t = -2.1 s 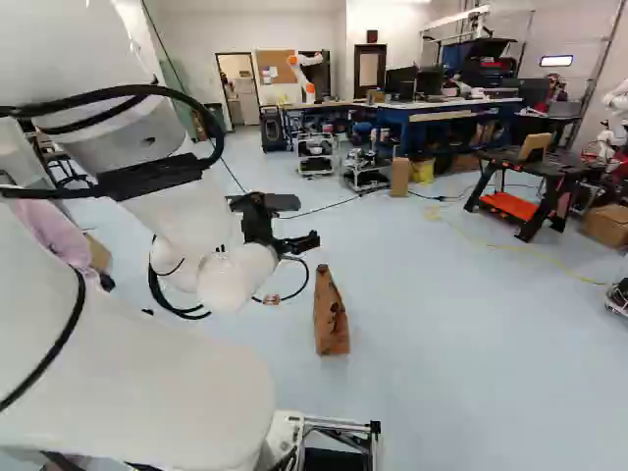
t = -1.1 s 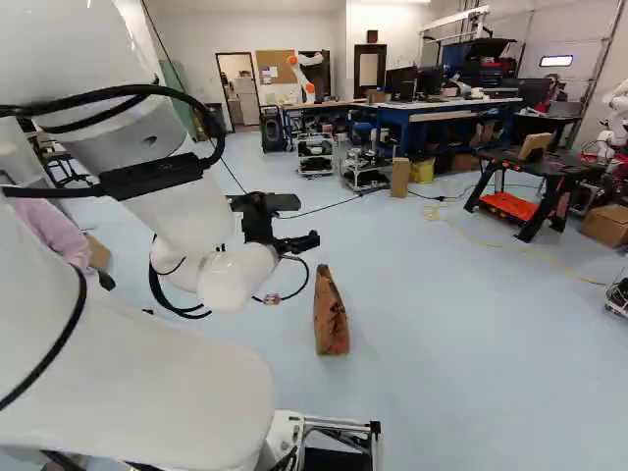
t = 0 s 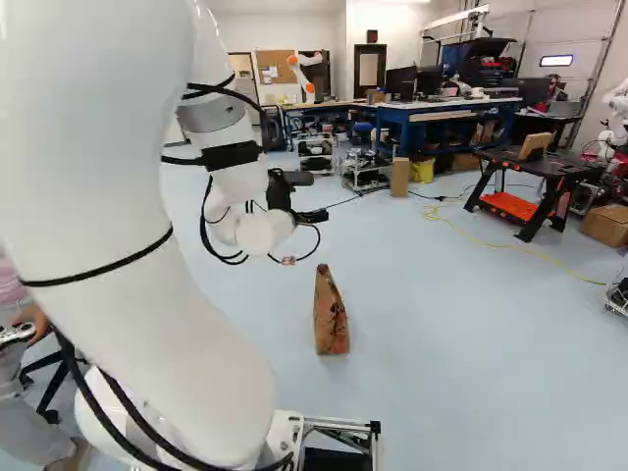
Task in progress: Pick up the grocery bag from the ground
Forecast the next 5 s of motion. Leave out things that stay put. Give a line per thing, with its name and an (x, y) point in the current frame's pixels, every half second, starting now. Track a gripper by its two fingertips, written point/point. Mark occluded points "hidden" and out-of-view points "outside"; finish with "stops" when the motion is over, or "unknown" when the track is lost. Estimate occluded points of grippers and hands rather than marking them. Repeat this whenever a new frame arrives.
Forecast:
black robot gripper: (272, 215)/(325, 214) (286, 209)/(334, 209) (297, 219)/(341, 220) (305, 236)/(346, 238) (310, 253)/(349, 256) (315, 269)/(349, 273) (319, 280)/(350, 284) (324, 286)/(346, 288) (328, 290)/(339, 290) (331, 288)/(337, 288) (334, 282)/(340, 282)

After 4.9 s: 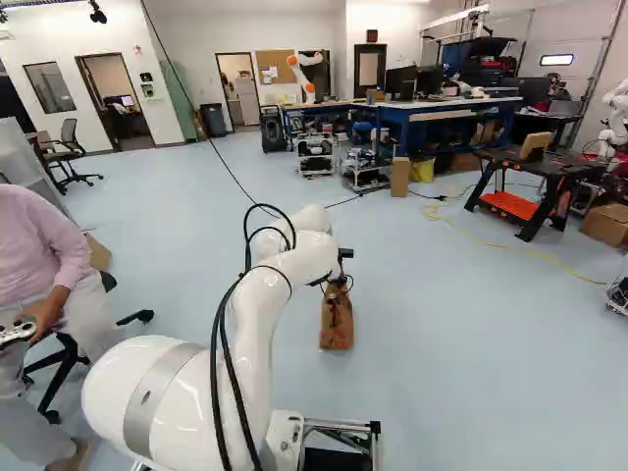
brown paper grocery bag: (337, 311) (339, 303) (339, 293) (339, 284) (339, 273) (339, 261) (339, 250) (340, 237) (341, 223) (341, 218) (339, 219)
black robot gripper: (334, 284)/(339, 284) (335, 275)/(341, 275) (335, 264)/(341, 264) (335, 253)/(341, 253) (335, 243)/(341, 243) (335, 229)/(341, 229) (334, 216)/(340, 216) (334, 202)/(339, 202) (334, 189)/(339, 189) (332, 183)/(338, 183) (330, 183)/(336, 183)

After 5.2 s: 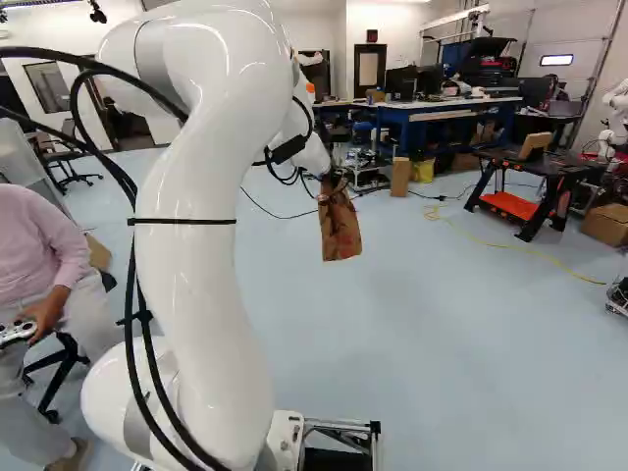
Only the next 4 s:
brown paper grocery bag: (339, 219) (334, 220) (328, 223) (320, 232) (314, 243) (309, 253) (307, 259) stops
black robot gripper: (330, 183)/(336, 183) (323, 185)/(329, 185) (315, 188)/(321, 188) (303, 198)/(309, 198) (292, 212)/(298, 212) (285, 225)/(291, 225) (281, 232)/(287, 232) stops

